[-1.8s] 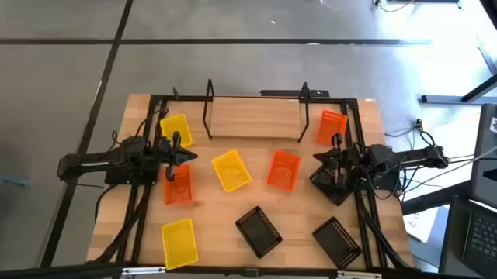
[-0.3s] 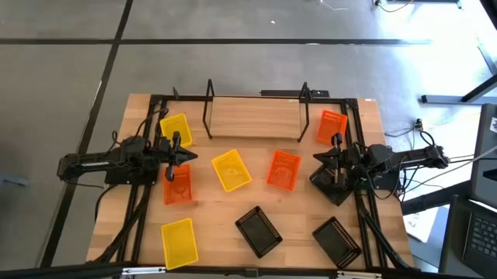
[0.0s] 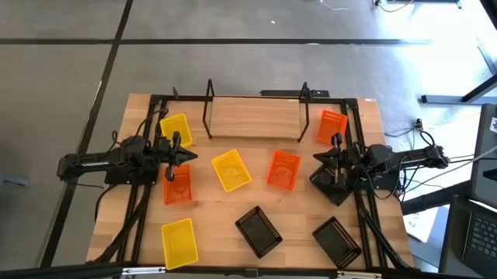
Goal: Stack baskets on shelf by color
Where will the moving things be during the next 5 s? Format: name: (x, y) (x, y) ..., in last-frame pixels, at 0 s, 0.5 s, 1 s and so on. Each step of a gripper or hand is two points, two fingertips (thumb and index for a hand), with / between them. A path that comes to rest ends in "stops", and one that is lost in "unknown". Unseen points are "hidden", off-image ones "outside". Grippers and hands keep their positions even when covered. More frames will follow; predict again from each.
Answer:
robot's left gripper: (197, 156)/(197, 156) (197, 156)/(197, 156) (197, 156)/(197, 156) (197, 155)/(197, 155) (195, 145)/(195, 145) (194, 134)/(194, 134) (199, 127)/(199, 127) (194, 125)/(194, 125) stops
robot's right gripper: (313, 156)/(313, 156) (313, 156)/(313, 156) (318, 144)/(318, 144) (324, 130)/(324, 130) (320, 128)/(320, 128) (330, 131)/(330, 131) (328, 146)/(328, 146) (322, 158)/(323, 152) (321, 171)/(319, 166) (319, 173)/(317, 168) (317, 175)/(315, 170)

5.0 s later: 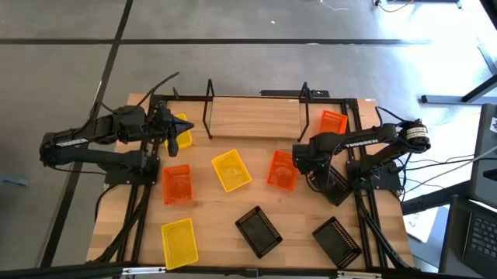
black plastic basket: (332, 184) (321, 180) (311, 177) (290, 138) (283, 119) (284, 116) stops
hand on the right: outside outside outside outside (306, 268)/(311, 256) (303, 264)/(308, 251) (301, 262)/(306, 245) (301, 265)/(305, 246) outside outside outside
robot's right gripper: (317, 175)/(315, 170) (308, 173)/(308, 173) (302, 158)/(302, 158) (284, 113)/(284, 113) (278, 102)/(278, 102) (281, 101)/(281, 101) (282, 100)/(282, 98) (282, 98)/(281, 94) (269, 94)/(269, 90) (269, 121)/(267, 116) (264, 143)/(262, 138)

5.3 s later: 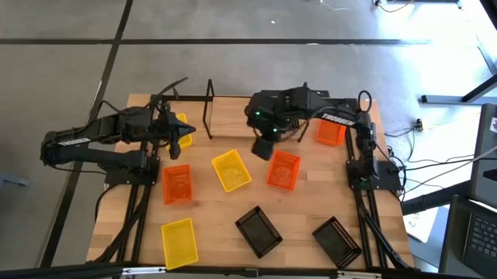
yellow plastic basket: (231, 170) (231, 170) (231, 170) (231, 170) (232, 171) (235, 164) (238, 147) (248, 115) (252, 109) (255, 113) (254, 115)
robot's left gripper: (196, 129)/(196, 129) (198, 139)/(198, 139) (194, 144)/(194, 144) (185, 143)/(185, 143) stops
robot's right gripper: (256, 150)/(258, 146) (248, 151)/(252, 148) (237, 161)/(241, 158) (238, 164)/(242, 162) (239, 165)/(242, 163) (242, 159)/(242, 159) (248, 136)/(249, 136) (260, 108)/(260, 108) (264, 105)/(264, 105) stops

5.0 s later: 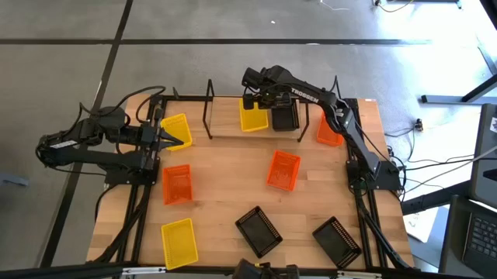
robot's left gripper: (184, 143)/(184, 143) (184, 143)/(184, 143) (182, 138)/(182, 138) (176, 144)/(177, 146) (175, 160)/(175, 162) (177, 163)/(177, 166) (185, 163)/(185, 166) (184, 166)/(185, 168) stops
robot's right gripper: (264, 108)/(265, 108) (263, 108)/(267, 108) (261, 106)/(264, 104) (249, 111)/(253, 108) (243, 134)/(243, 129) (243, 144)/(242, 139) stops

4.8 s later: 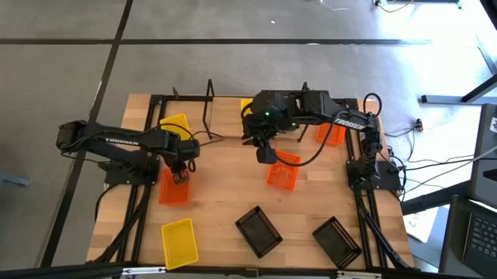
orange plastic basket: (175, 187) (177, 186) (179, 186) (186, 181) (196, 173) (207, 152) (218, 131) (223, 123) (224, 119) (222, 116) (224, 113)
hand on the left: outside outside outside outside outside outside outside outside (202, 275)/(201, 264) (201, 269)/(200, 255) (203, 266)/(203, 252)
robot's left gripper: (182, 167)/(183, 169) (185, 168)/(185, 170) (187, 168)/(188, 169) (194, 168)/(194, 168) (206, 151)/(206, 151) (224, 121)/(224, 121) (231, 109)/(231, 109) (232, 104)/(232, 104) (234, 103)/(234, 103) (233, 99)/(233, 99) (235, 97)/(235, 97)
robot's right gripper: (243, 144)/(242, 139) (243, 144)/(242, 139) (243, 144)/(242, 139) (242, 144)/(241, 139) (247, 139)/(246, 134) (256, 129)/(255, 124) (260, 117)/(261, 111) (261, 110)/(262, 104) (261, 109)/(262, 104) (266, 97)/(268, 92) (267, 95)/(270, 91)

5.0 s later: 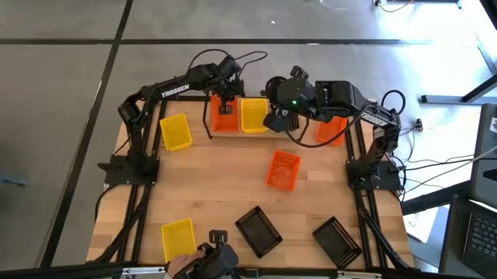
robot's left gripper: (235, 97)/(235, 97) (235, 97)/(235, 98) (233, 92)/(233, 95) (233, 96)/(234, 99) (225, 126)/(224, 129) (212, 127)/(211, 130) (202, 138)/(200, 141) stops
robot's right gripper: (267, 95)/(270, 91) (267, 96)/(269, 91) (272, 97)/(274, 93) (287, 125)/(288, 120) (292, 172)/(291, 168) (276, 205)/(278, 201) (267, 206)/(270, 204) (264, 212)/(267, 210) (263, 215)/(267, 213) stops

